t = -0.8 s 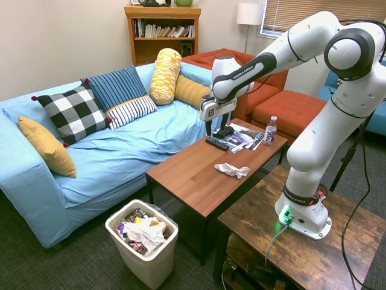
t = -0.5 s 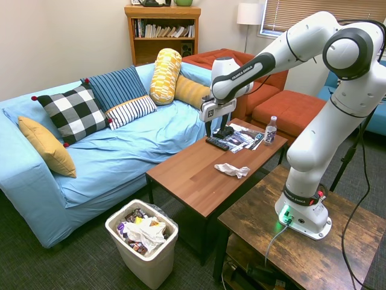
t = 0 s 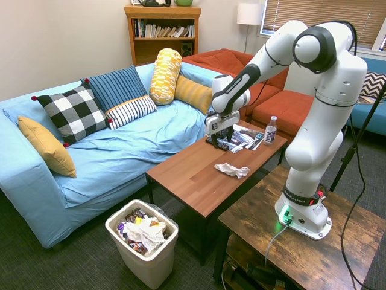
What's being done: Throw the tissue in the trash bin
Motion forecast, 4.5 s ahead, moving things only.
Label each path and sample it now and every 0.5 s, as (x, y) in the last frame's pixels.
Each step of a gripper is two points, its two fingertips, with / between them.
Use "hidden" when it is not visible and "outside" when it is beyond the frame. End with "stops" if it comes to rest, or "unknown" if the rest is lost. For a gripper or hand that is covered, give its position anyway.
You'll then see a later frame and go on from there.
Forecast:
crumpled white tissue: (232, 170) (232, 170) (232, 170) (232, 170) (233, 170) (229, 165) (222, 156) (191, 155) (159, 181) (150, 203)
black two-finger gripper: (216, 148)/(229, 143) (220, 161)/(233, 155) (224, 171)/(237, 165) (225, 174)/(237, 168) (227, 173)/(235, 169) (225, 168)/(230, 165) (218, 159)/(222, 156) (187, 158)/(191, 156) (154, 184)/(158, 182) (142, 208)/(146, 206)

